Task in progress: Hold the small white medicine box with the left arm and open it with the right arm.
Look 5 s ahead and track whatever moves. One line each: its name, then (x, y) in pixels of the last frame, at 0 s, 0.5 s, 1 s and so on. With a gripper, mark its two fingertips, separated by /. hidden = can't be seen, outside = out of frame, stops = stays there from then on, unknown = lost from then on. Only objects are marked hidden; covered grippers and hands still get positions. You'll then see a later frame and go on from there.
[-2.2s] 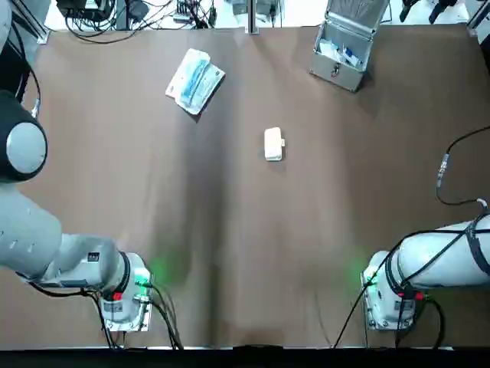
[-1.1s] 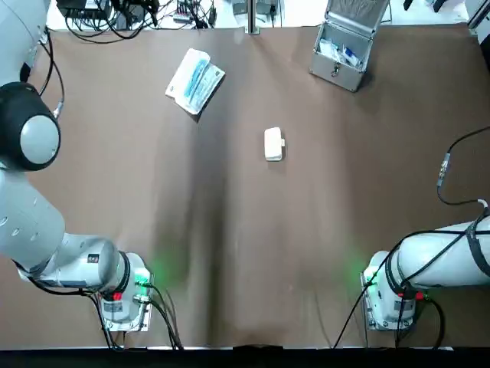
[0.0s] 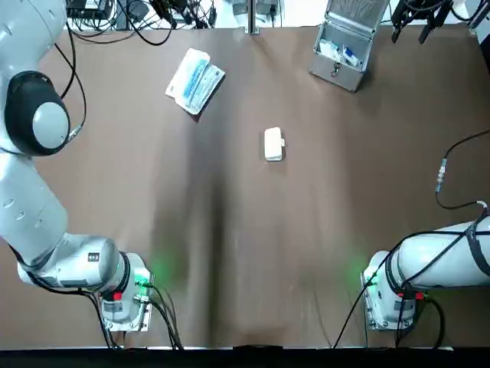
left gripper: (174, 27)/(190, 22) (190, 28)/(199, 21) (203, 34)/(211, 26) (212, 50)/(220, 38) (219, 68)/(228, 51) (228, 88)/(237, 67) (240, 104)/(247, 84) (249, 115)/(255, 94) (254, 126)/(261, 104) (259, 137)/(266, 114) (261, 141)/(268, 121)
right gripper: (394, 42)/(421, 43) (374, 63)/(397, 64) (363, 78)/(380, 80) (353, 87)/(364, 88) (344, 95)/(349, 96) (332, 102)/(334, 103) (323, 109)/(325, 110) (317, 116)/(319, 117) (309, 123)/(311, 124) (301, 130)/(303, 131) (297, 136)/(300, 137)

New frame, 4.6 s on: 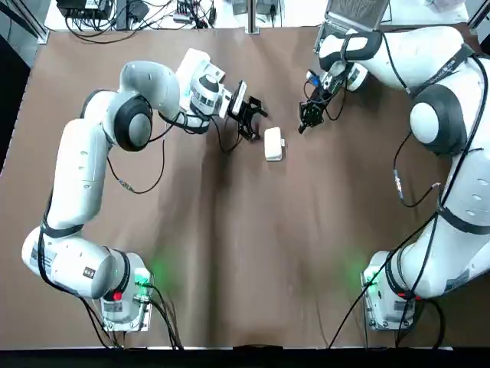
left gripper: (260, 139)/(267, 116) (261, 142)/(268, 122) (263, 145)/(269, 129) stops
right gripper: (299, 132)/(302, 133) (297, 137)/(299, 138) (294, 143)/(296, 143) (290, 143)/(293, 144) (288, 145)/(291, 146) (285, 148)/(287, 148) (283, 146)/(285, 147) (282, 145)/(284, 145) (280, 142)/(282, 143) (278, 139)/(280, 140) (275, 139)/(277, 140)

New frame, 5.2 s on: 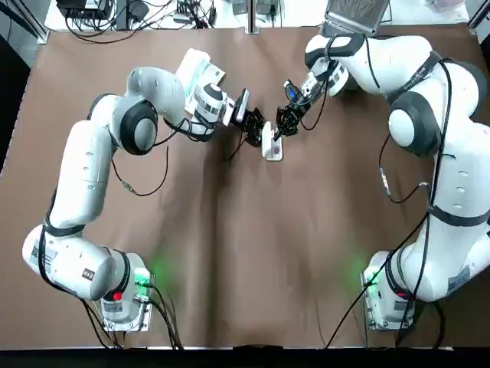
left gripper: (263, 142)/(268, 130) (263, 142)/(268, 130) (263, 143)/(268, 129) (257, 138)/(264, 120) (245, 127)/(253, 108) (235, 108)/(242, 90) (225, 84)/(229, 73) (212, 69)/(217, 62) (197, 56)/(206, 49) (176, 49)/(190, 42) (153, 45)/(172, 39)
right gripper: (273, 140)/(276, 140) (271, 140)/(273, 140) (271, 140)/(273, 140) (269, 139)/(271, 140) (260, 141)/(263, 141) (254, 145)/(256, 145) (251, 147)/(253, 148) (251, 145)/(254, 146) (252, 139)/(254, 140) (270, 118)/(273, 119) (300, 88)/(303, 89)

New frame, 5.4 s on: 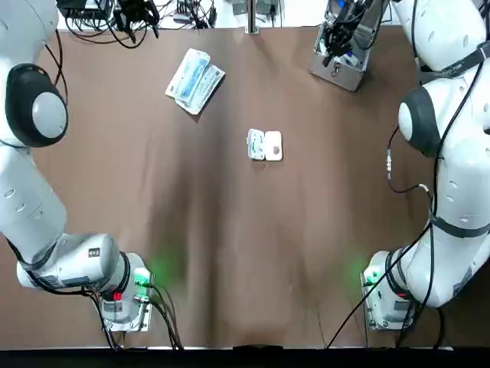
left gripper: (134, 41)/(158, 37) (121, 35)/(145, 31) (107, 28)/(132, 25) (95, 23)/(121, 20) (87, 20)/(113, 18) (83, 18)/(109, 17) stops
right gripper: (324, 64)/(328, 65) (335, 49)/(345, 53) (347, 34)/(362, 41) (349, 22)/(373, 29) (354, 14)/(378, 20) (362, 6)/(387, 14) outside outside (412, 7)/(440, 5) (413, 2)/(441, 5) outside

